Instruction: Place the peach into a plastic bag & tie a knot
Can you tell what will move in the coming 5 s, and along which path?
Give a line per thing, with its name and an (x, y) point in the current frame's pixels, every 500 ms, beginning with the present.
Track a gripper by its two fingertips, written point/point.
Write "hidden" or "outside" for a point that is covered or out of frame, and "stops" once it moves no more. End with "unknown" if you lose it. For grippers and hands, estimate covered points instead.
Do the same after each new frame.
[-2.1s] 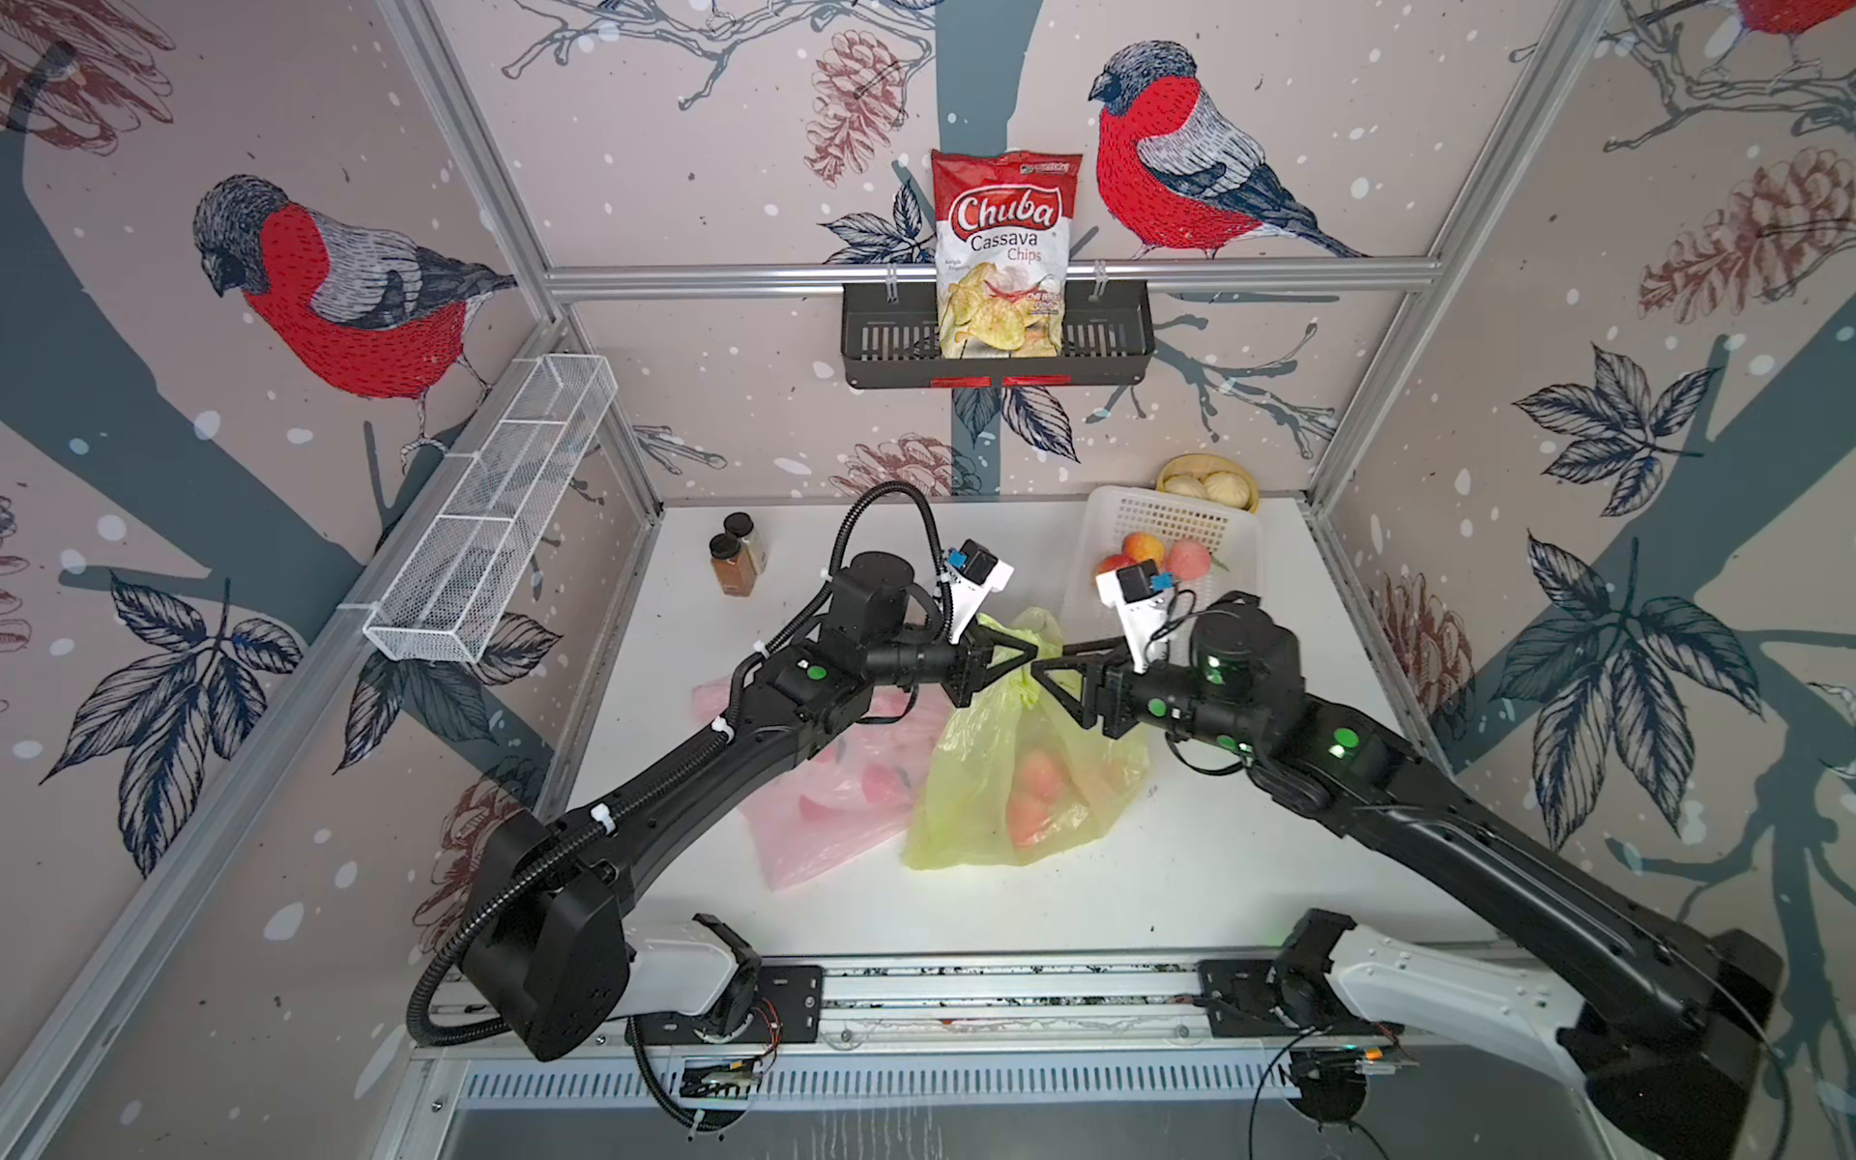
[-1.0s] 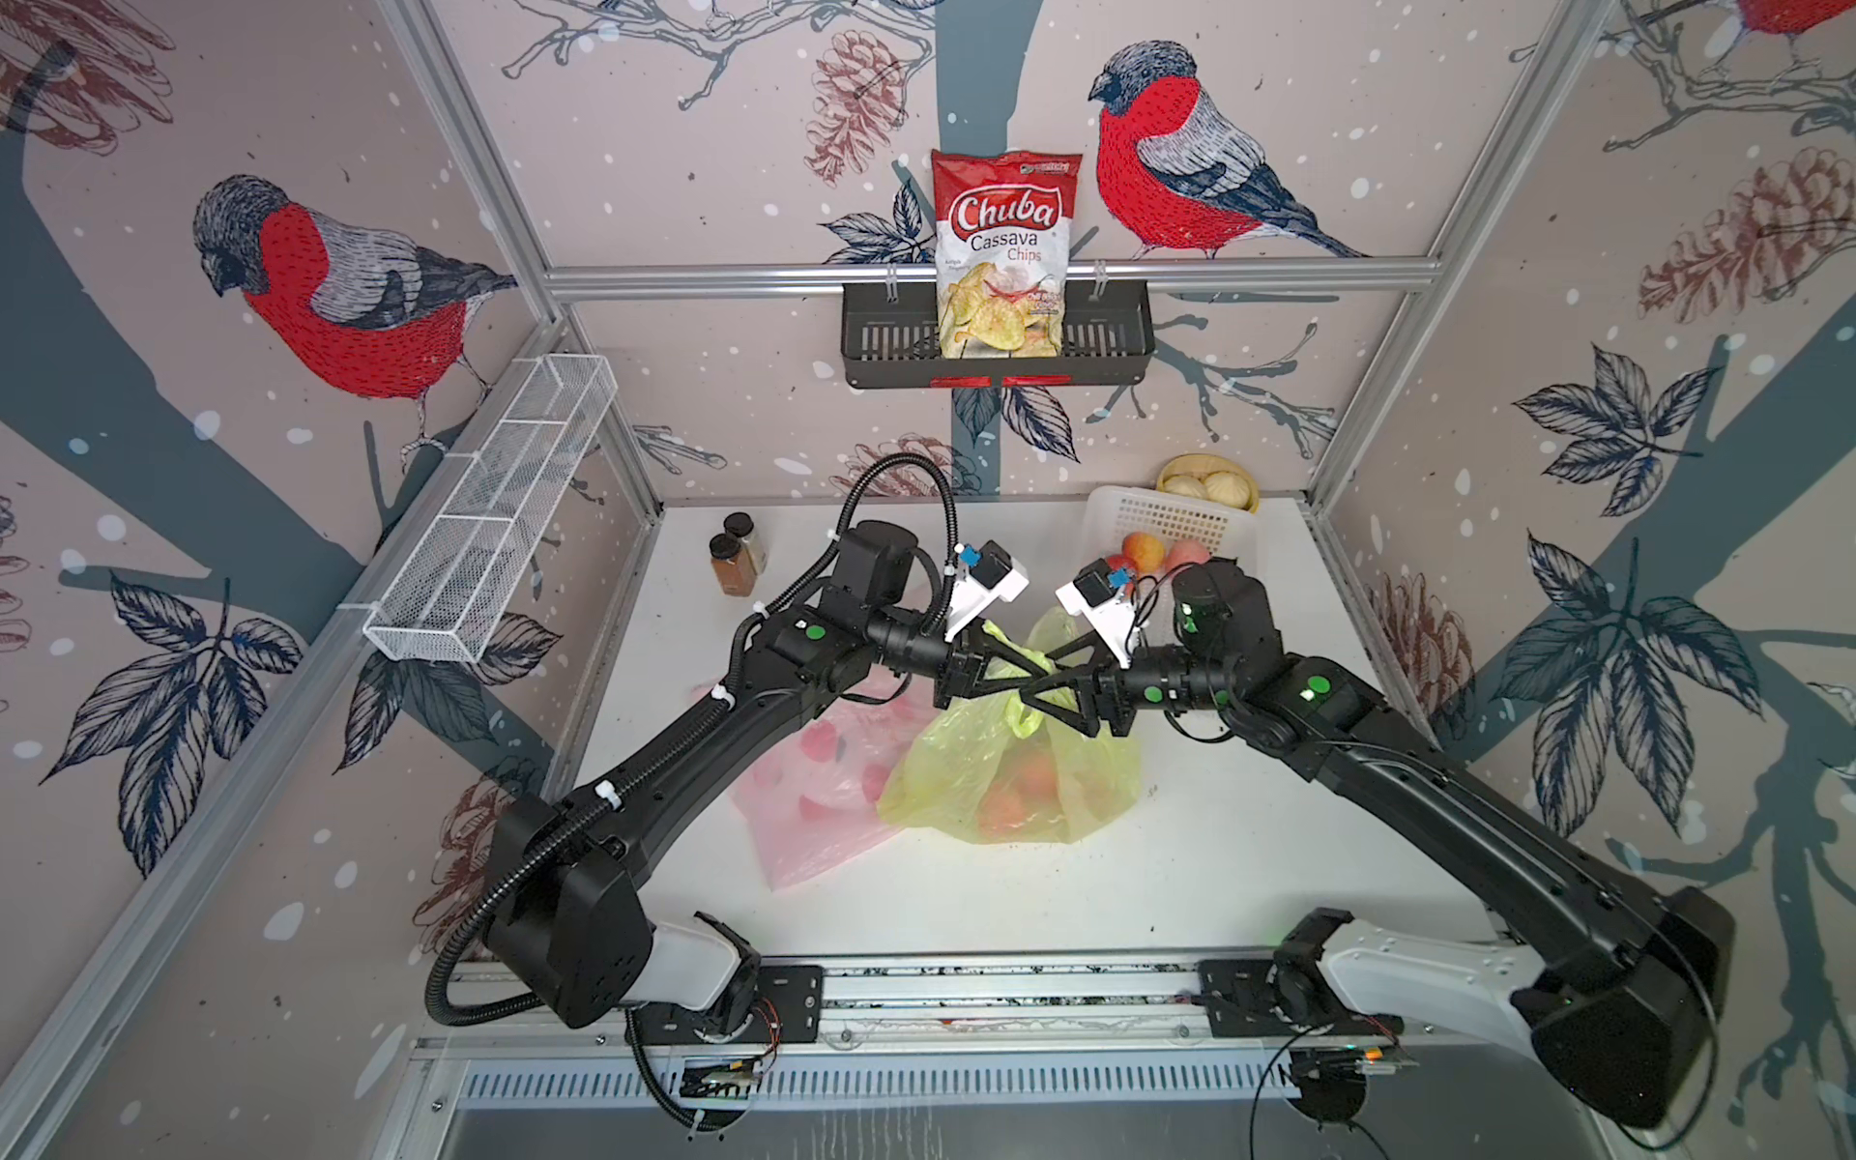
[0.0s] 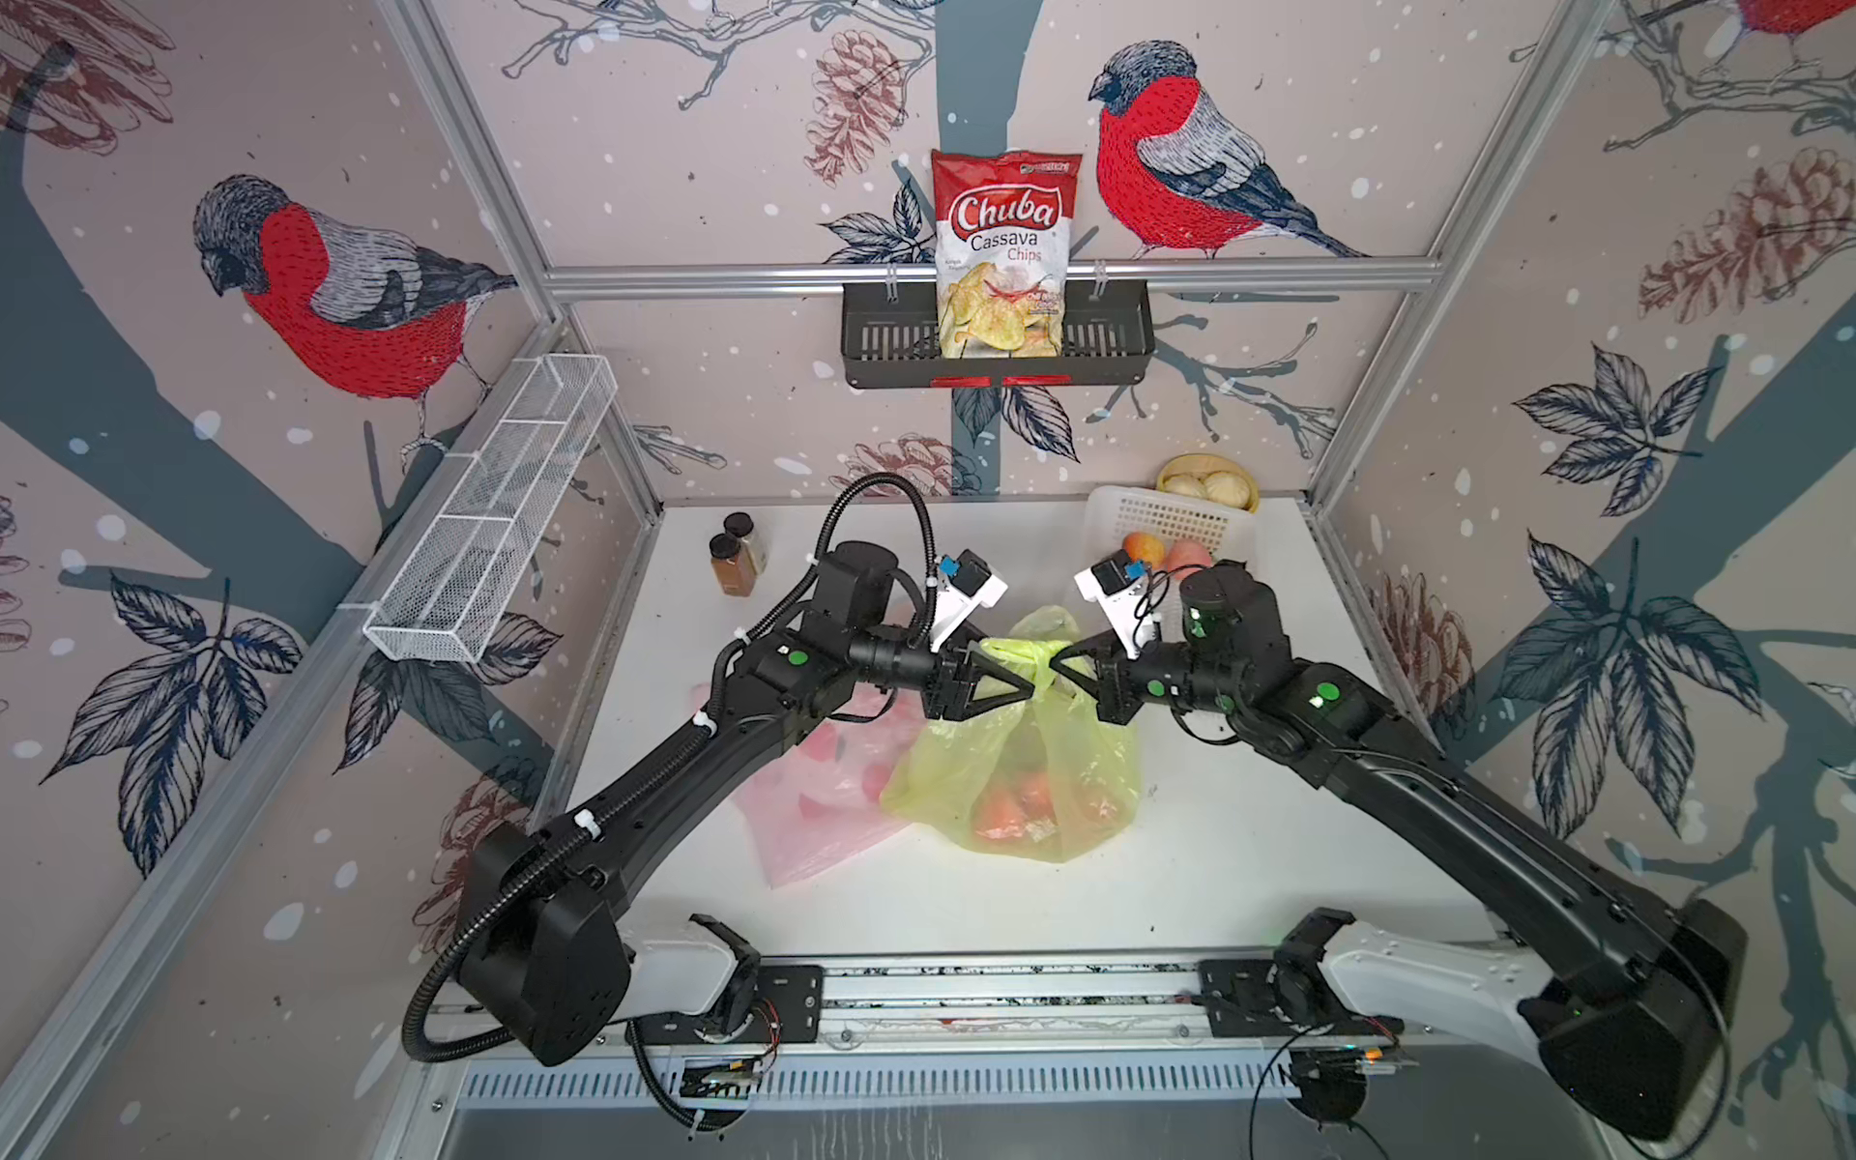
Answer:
yellow-green plastic bag: (1015, 760) (1024, 763) (1024, 761) (1024, 742) (1025, 725) (1027, 725) (1030, 725) (1034, 727) (1038, 736) (1002, 731) (1015, 735)
robot's left gripper: (1020, 666)/(1030, 690) (1036, 683)/(1037, 684) (1045, 680)/(1046, 681) (1060, 693)/(1061, 694) (1022, 669)/(1035, 698) (994, 604)/(1009, 631) (1038, 638)/(1051, 659) (1056, 652)/(1067, 675) (1052, 646)/(1064, 673) (1020, 625)/(1028, 655) (1009, 607)/(1016, 641)
robot's right gripper: (1049, 659)/(1051, 658) (1044, 641)/(1046, 640) (1043, 624)/(1045, 623) (1034, 629)/(1035, 629) (1057, 614)/(1058, 614) (1056, 616)/(1056, 615) (1054, 608)/(1055, 607) (1047, 607)/(1048, 607) stops

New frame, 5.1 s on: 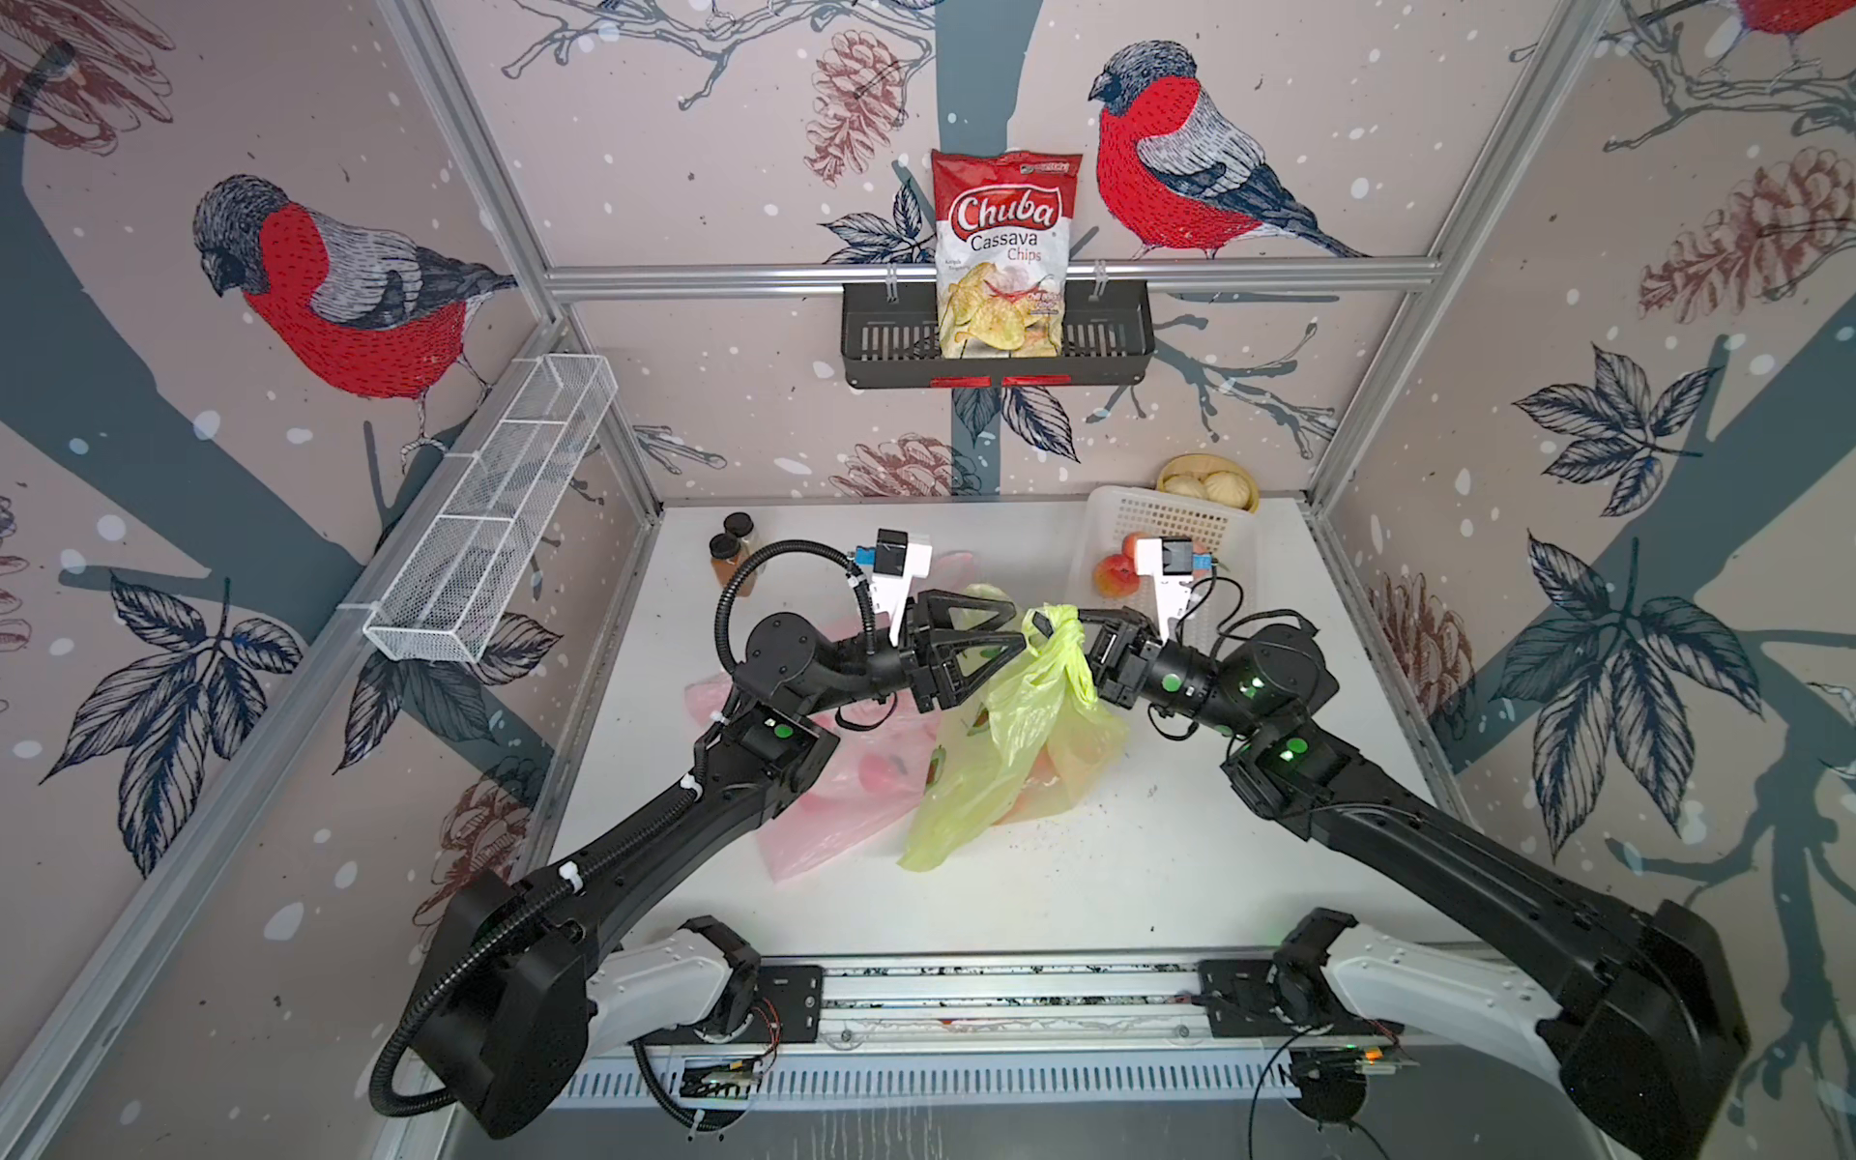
yellow-green plastic bag: (1018, 737) (1020, 737) (1013, 745) (1005, 754) (998, 763) (998, 763) (998, 763) (998, 759) (991, 723) (958, 632) (914, 528)
robot's left gripper: (1013, 610)/(1022, 639) (1032, 627)/(1038, 645) (1031, 630)/(1031, 630) (1026, 640)/(1026, 641) (1025, 631)/(1026, 632) (1024, 630)/(1025, 630) (1026, 632)/(1027, 633) (1027, 630)/(1027, 630) (1002, 535)/(1003, 536) (921, 441)/(923, 441) (827, 344)/(844, 342)
robot's right gripper: (1037, 614)/(1037, 613) (1033, 614)/(1033, 614) (1035, 620)/(1035, 620) (1058, 660)/(1094, 654) (1055, 695)/(1076, 689) (1028, 682)/(1046, 680) (1019, 671)/(1030, 670) (1016, 680)/(1026, 679) (1030, 707)/(1031, 707) (1041, 712)/(1043, 712) (960, 559)/(965, 559)

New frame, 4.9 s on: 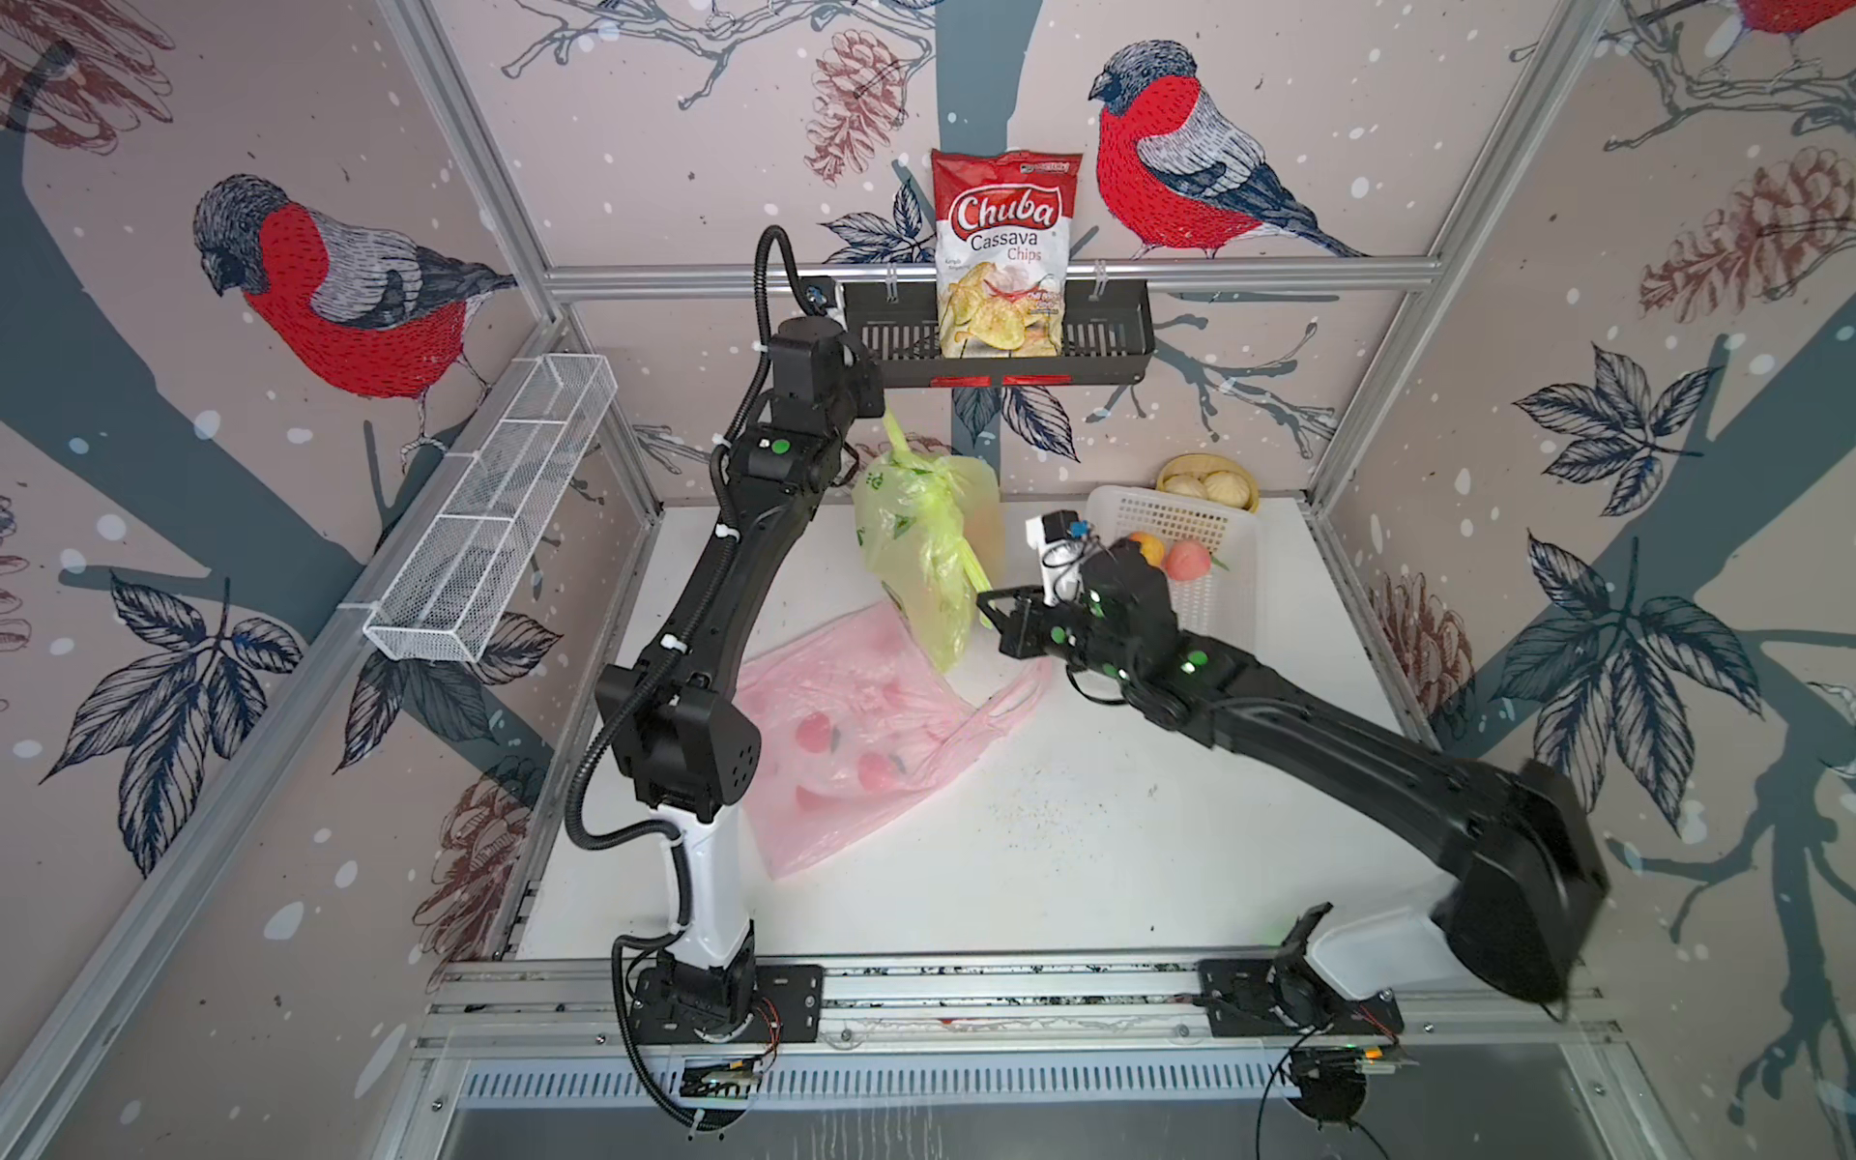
yellow-green plastic bag: (925, 539) (853, 522) stops
pink plastic bag: (841, 734) (841, 734) (841, 734) (842, 738) (844, 744) (846, 734) (879, 711) (911, 684) (924, 680) stops
red-yellow peach: hidden hidden (1117, 574) (1117, 574) (1117, 574) (1117, 574) (1117, 574) (1114, 581) (1124, 615) (1135, 650) (1138, 657)
orange peach: (1143, 548) (1143, 548) (1143, 548) (1143, 548) (1143, 548) (1143, 548) (1143, 548) (1138, 559) (1143, 583) (1148, 603) (1148, 603)
pink peach: (1186, 560) (1186, 560) (1186, 560) (1186, 560) (1186, 560) (1186, 560) hidden (1186, 565) (1189, 597) (1191, 626) hidden
white plastic basket: (1160, 589) (1160, 589) (1160, 589) (1160, 589) (1160, 589) (1160, 589) (1160, 589) (1158, 596) (1161, 625) (1169, 653) (1176, 655)
robot's left gripper: (848, 354)/(851, 354) (801, 433)/(864, 421) (792, 504)/(861, 489) (863, 646)/(921, 642) (881, 673)/(928, 669) (901, 664)/(904, 663) (914, 638)/(916, 638) (938, 607)/(940, 607) (949, 595)/(951, 595) (956, 603)/(958, 603) (961, 612)/(963, 612)
robot's right gripper: (979, 596)/(981, 596) (953, 575)/(990, 576) (952, 636)/(990, 632) (941, 709)/(965, 703) (929, 747)/(951, 742) (934, 736)/(960, 731) (1071, 614)/(1109, 619) (1112, 647)/(1145, 653) (1142, 693)/(1178, 702) (1159, 690)/(1213, 708) (1128, 638)/(1192, 659)

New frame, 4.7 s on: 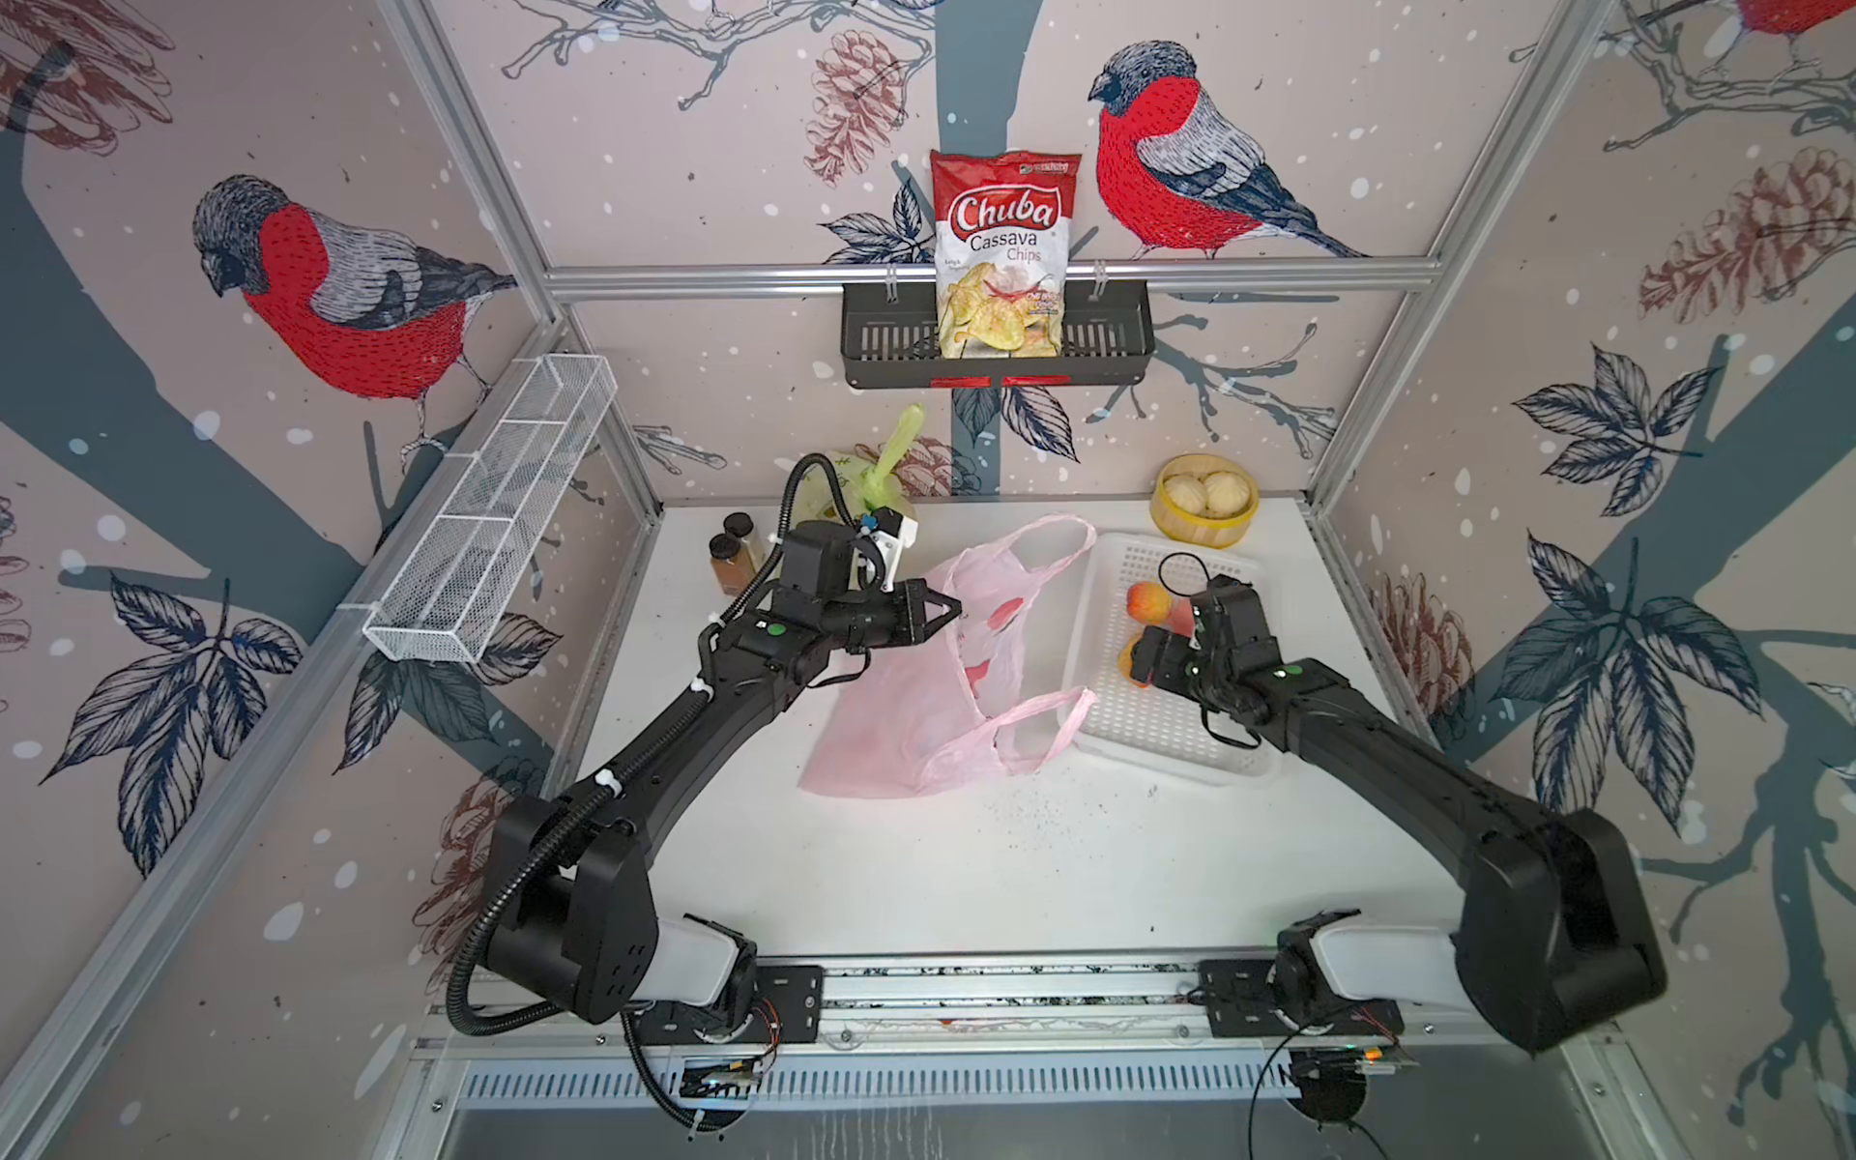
pink plastic bag: (931, 684) (929, 686) (928, 687) (928, 689) (932, 703) (940, 714) stops
red-yellow peach: (1137, 655) (1139, 657) (1147, 651) (1103, 641) (1027, 645) hidden hidden hidden hidden hidden hidden
pink peach: (1189, 621) hidden hidden hidden hidden hidden (1192, 623) (1192, 623) (1192, 622) (1181, 621) (1091, 641)
robot's right gripper: (1135, 651)/(1199, 672) (1117, 635)/(1177, 655) (1126, 654)/(1160, 666) (1089, 650)/(1121, 653) (1000, 624)/(1037, 625) (1036, 615)/(1089, 617) (1192, 619)/(1248, 646) (1196, 612)/(1247, 638) (1180, 618)/(1224, 640) (1182, 606)/(1212, 620) (1071, 644)/(1098, 647)

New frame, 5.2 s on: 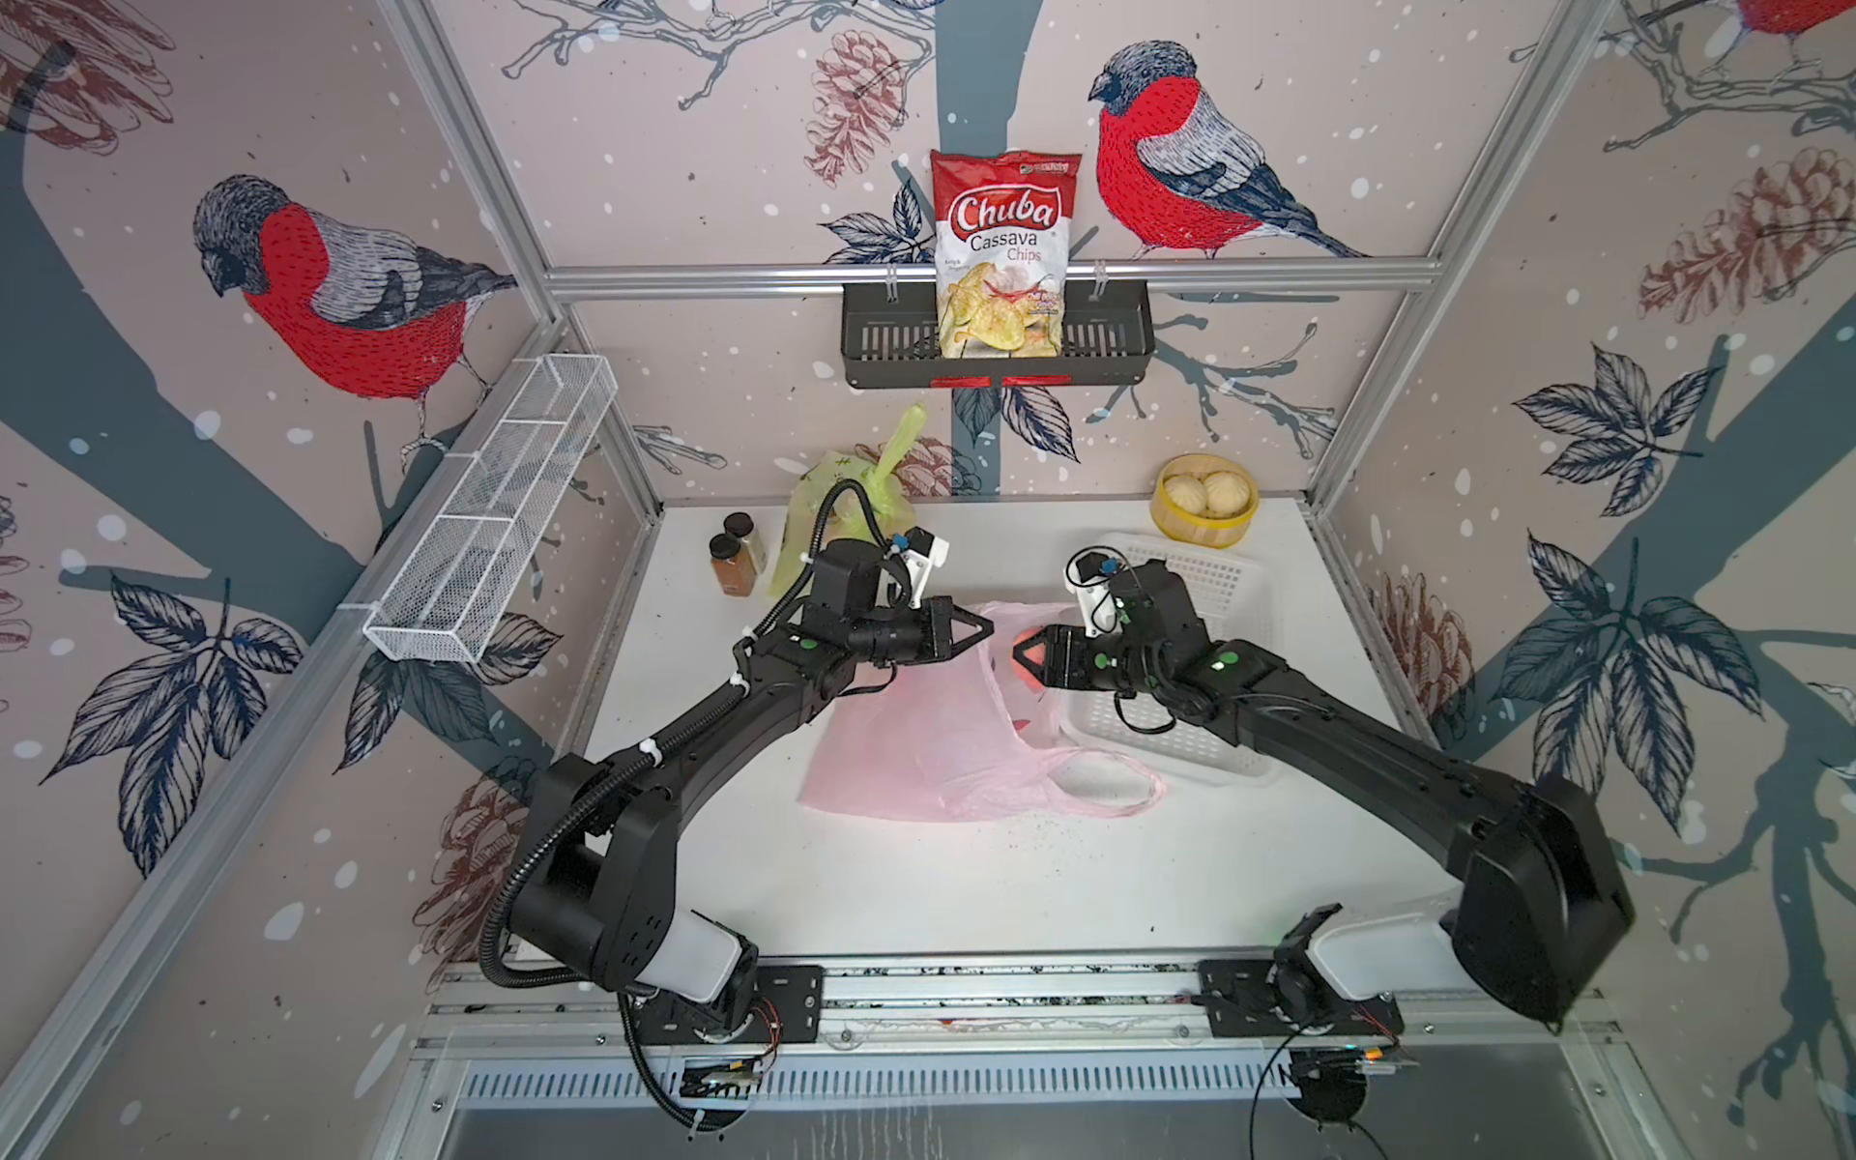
orange peach: hidden hidden (1148, 603) (1148, 603) (1154, 607) (1160, 632) (1087, 673) (1003, 670) hidden hidden hidden
robot's right gripper: (1016, 652)/(1049, 654) (1031, 631)/(1075, 632) (1181, 603)/(1232, 626) (1140, 589)/(1196, 613) (1137, 596)/(1172, 611) (1156, 632)/(1193, 644) (1075, 678)/(1112, 680) (991, 639)/(1049, 641) (1119, 708)/(1152, 710) (1128, 776)/(1158, 780) (1126, 769)/(1151, 774)

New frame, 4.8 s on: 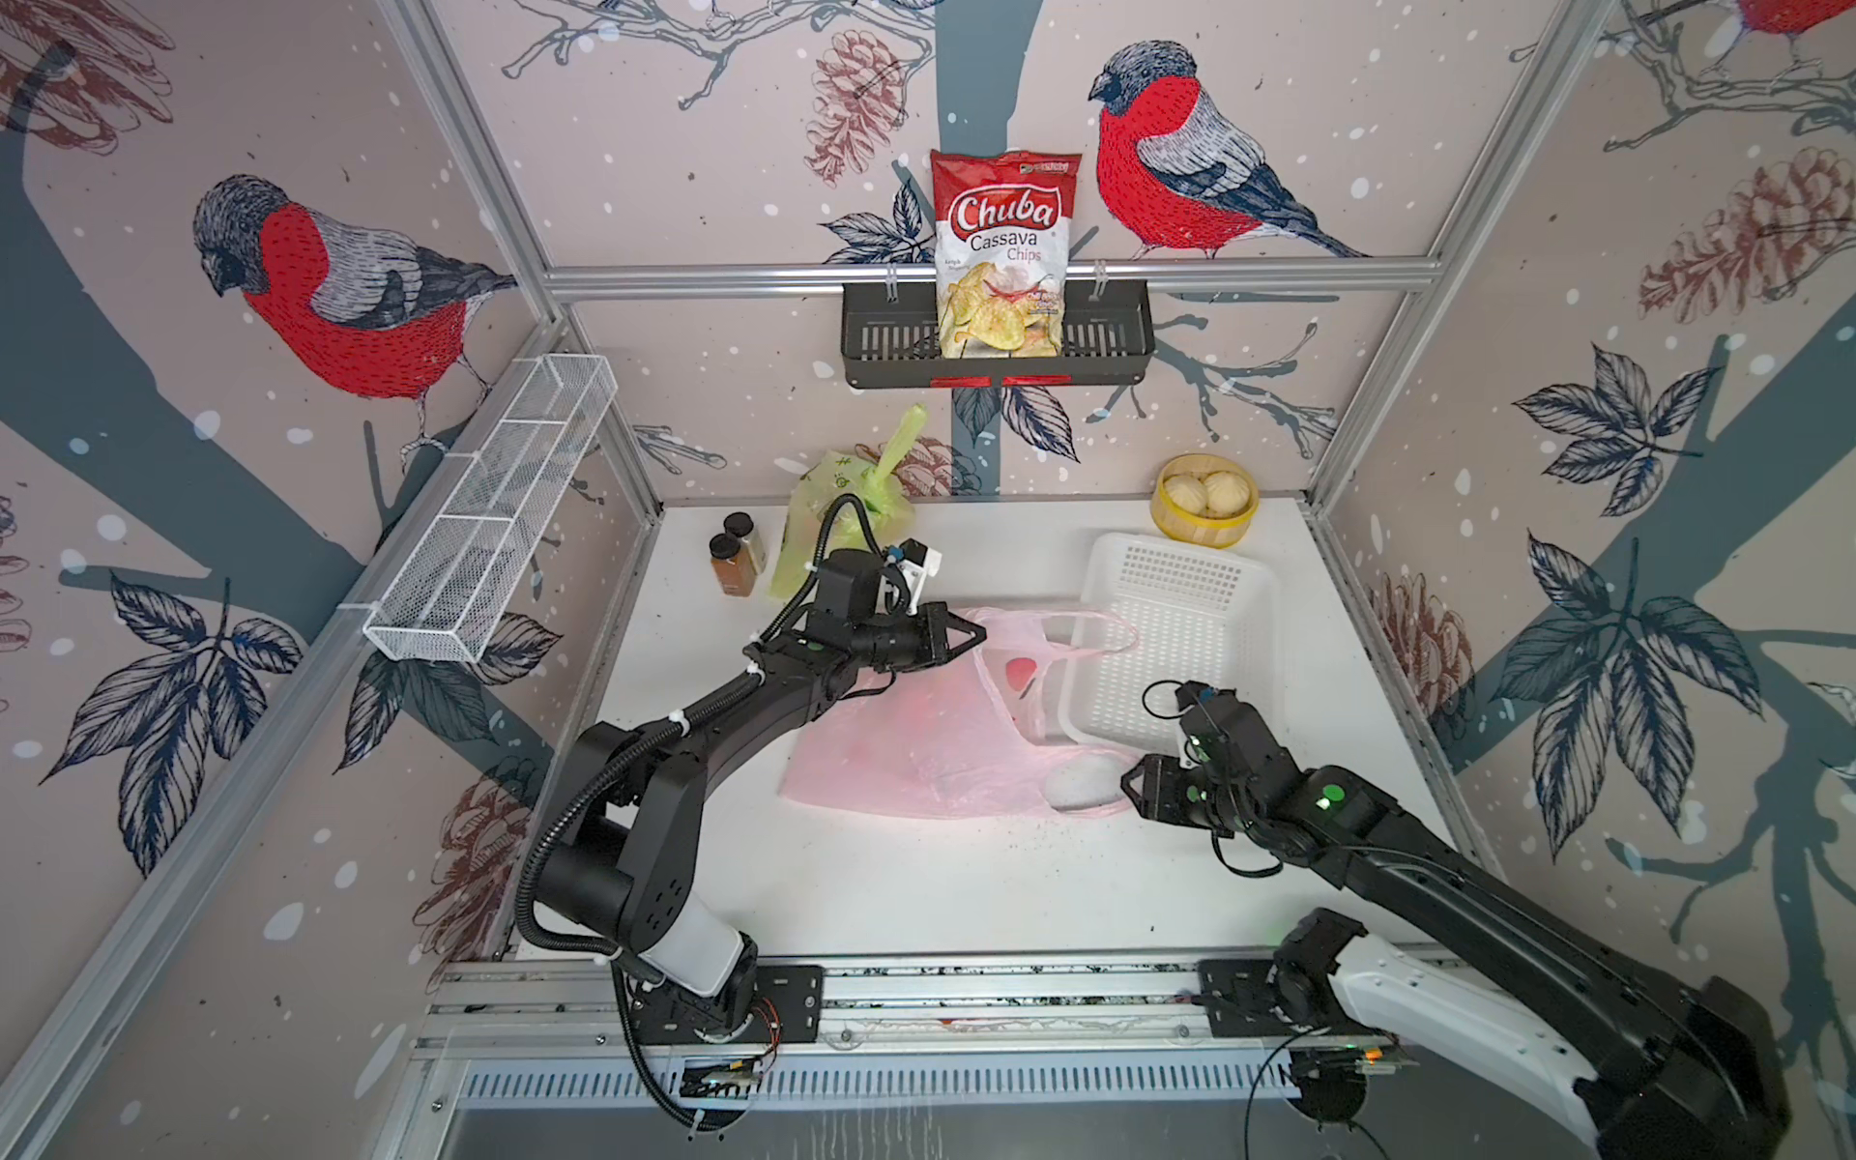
pink plastic bag: (931, 728) (931, 728) (929, 719) (919, 700) (920, 693) (925, 690) (925, 683) (925, 676) (930, 672) (953, 697) (971, 716)
robot's left gripper: (984, 635)/(985, 635) (984, 635)/(986, 634) (944, 604)/(980, 598) (944, 625)/(1001, 666) (925, 609)/(995, 654) (944, 613)/(961, 621) (929, 601)/(932, 602) (922, 602)/(925, 603) (871, 561)/(875, 562) (910, 564)/(912, 565) (964, 597)/(965, 599)
robot's right gripper: (1123, 782)/(1155, 787) (1132, 753)/(1141, 755) (1108, 718)/(1109, 718) (1027, 645)/(1028, 645) (969, 609)/(970, 608) (955, 593)/(957, 593) (1113, 590)/(1167, 598) (1124, 636)/(1156, 641) (1083, 562)/(1085, 562) (1076, 541)/(1077, 541) (1084, 488)/(1132, 486)

